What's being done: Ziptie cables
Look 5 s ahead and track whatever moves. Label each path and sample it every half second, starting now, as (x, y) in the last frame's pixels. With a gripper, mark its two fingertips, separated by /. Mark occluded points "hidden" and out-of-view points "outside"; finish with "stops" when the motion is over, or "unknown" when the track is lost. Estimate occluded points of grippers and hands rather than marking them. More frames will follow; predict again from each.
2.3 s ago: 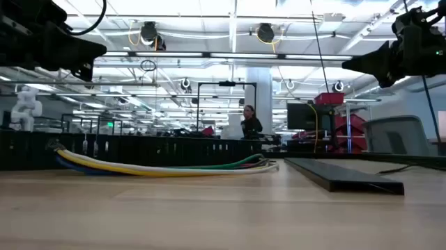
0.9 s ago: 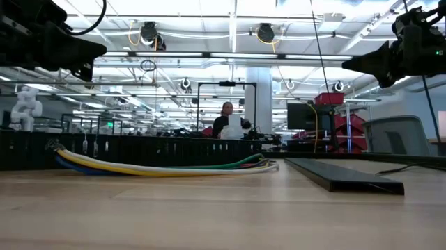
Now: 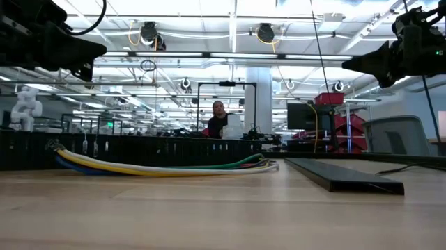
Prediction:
robot's left gripper: (106, 53)/(106, 53) (106, 53)/(106, 53) (106, 52)/(106, 52) (106, 39)/(106, 39) outside outside (170, 4)/(170, 4) (157, 23)/(157, 23) (149, 34)/(149, 34) (146, 39)/(146, 39) (145, 42)/(145, 42)
robot's right gripper: (341, 66)/(341, 66) (341, 66)/(341, 66) (341, 66)/(341, 66) (341, 66)/(341, 66) (341, 66)/(341, 66) (341, 65)/(341, 65) outside (384, 99)/(384, 99) (393, 127)/(393, 127) (394, 128)/(395, 128) (431, 159)/(431, 153)

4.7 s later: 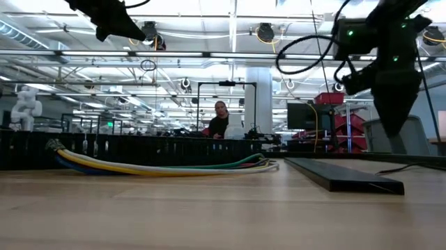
black zip tie: (411, 166) (407, 167) (401, 168) (373, 166) (336, 162) (336, 162) (336, 162) (336, 163) (339, 163) (334, 151) (263, 85)
robot's left gripper: (145, 40)/(145, 40) (145, 42)/(145, 42) (144, 42)/(144, 42) (144, 42)/(144, 42) (144, 42)/(144, 42) (138, 47)/(138, 47) (137, 48)/(137, 48) (137, 48)/(137, 48) (136, 50)/(136, 50) (140, 44)/(140, 44) (162, 22)/(162, 22)
robot's right gripper: (392, 138)/(392, 139) (426, 169)/(425, 162) (417, 170)/(415, 164) (383, 168)/(387, 163) (314, 129)/(327, 129) (303, 152)/(318, 154) (310, 154)/(321, 155) (310, 164)/(320, 165) (319, 168)/(322, 168) (302, 145)/(302, 145) (249, 65)/(249, 65)

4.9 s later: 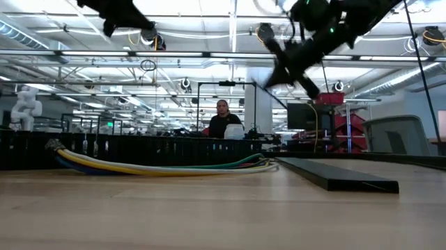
black zip tie: (270, 94) (236, 46) (234, 30) (233, 14) (225, 7) (219, 4) hidden (217, 4) (217, 3) (215, 16) (213, 13)
robot's left gripper: (155, 29)/(155, 29) (168, 36)/(168, 36) (180, 21)/(179, 7) (200, 27)/(192, 45) outside/(204, 9) outside/(214, 12) outside/(211, 9) outside/(216, 3) outside outside outside
robot's right gripper: (259, 85)/(259, 85) (234, 32)/(234, 32) (230, 27)/(230, 27) (233, 31)/(233, 31) (226, 29)/(226, 29) (219, 27)/(219, 27) (222, 28)/(222, 28) (222, 24)/(222, 25) (222, 22)/(222, 22) (219, 16)/(219, 16) (216, 11)/(216, 11)

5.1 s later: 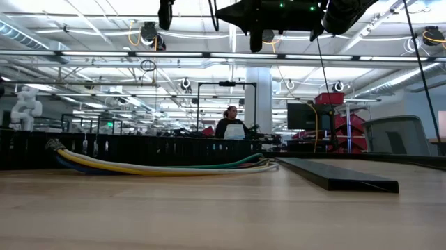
black zip tie: (213, 11) (214, 6) (215, 6) (215, 6) (215, 6) (215, 5) (215, 3) (217, 2) hidden hidden hidden
robot's right gripper: (215, 13)/(215, 13) (214, 11)/(214, 11) (215, 13)/(215, 13) (215, 12)/(215, 12) (215, 12)/(215, 12) (215, 9)/(215, 9) (215, 6)/(215, 6) outside outside outside outside

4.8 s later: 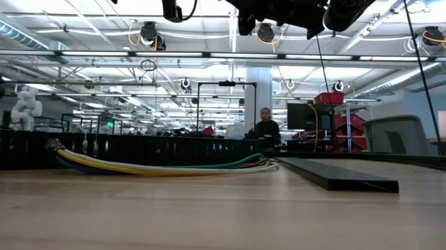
robot's right gripper: outside outside outside outside (215, 10)/(215, 10) (213, 8)/(213, 8) (214, 12)/(214, 12) (214, 9)/(214, 9) stops

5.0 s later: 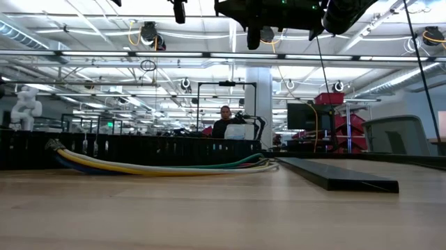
black zip tie: (217, 3) (217, 3) (216, 4) (215, 5) (213, 10) (212, 13) (223, 38) (275, 102) (308, 126) (298, 126) (295, 125)
robot's left gripper: outside outside outside outside outside outside outside outside (165, 28)/(165, 28) (124, 58)/(124, 58) (83, 121)/(58, 103)
robot's right gripper: (215, 7)/(215, 7) (215, 8)/(215, 8) (215, 8)/(215, 8) (214, 22)/(214, 22) (214, 35)/(214, 35) (217, 51)/(217, 51) (226, 62)/(226, 62) (346, 120)/(346, 120) (340, 134)/(340, 134) (337, 137)/(337, 137) (336, 137)/(336, 137)

